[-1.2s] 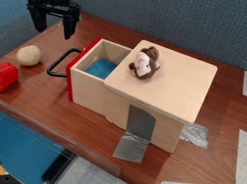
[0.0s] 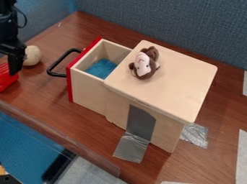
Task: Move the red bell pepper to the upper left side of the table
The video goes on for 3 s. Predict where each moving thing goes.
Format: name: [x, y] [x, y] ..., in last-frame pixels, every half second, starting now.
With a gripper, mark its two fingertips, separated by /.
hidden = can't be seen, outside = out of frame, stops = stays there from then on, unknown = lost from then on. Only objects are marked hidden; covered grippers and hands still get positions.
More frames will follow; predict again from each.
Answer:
red bell pepper: [5, 76] [5, 76] [4, 78] [2, 73] [8, 40] [27, 19] [42, 23]
black robot gripper: [0, 66]/[12, 75] [0, 71]/[9, 80] [0, 77]/[9, 86] [0, 79]/[11, 85] [4, 46]/[19, 52] [16, 26]/[39, 31] [30, 29]/[52, 34]

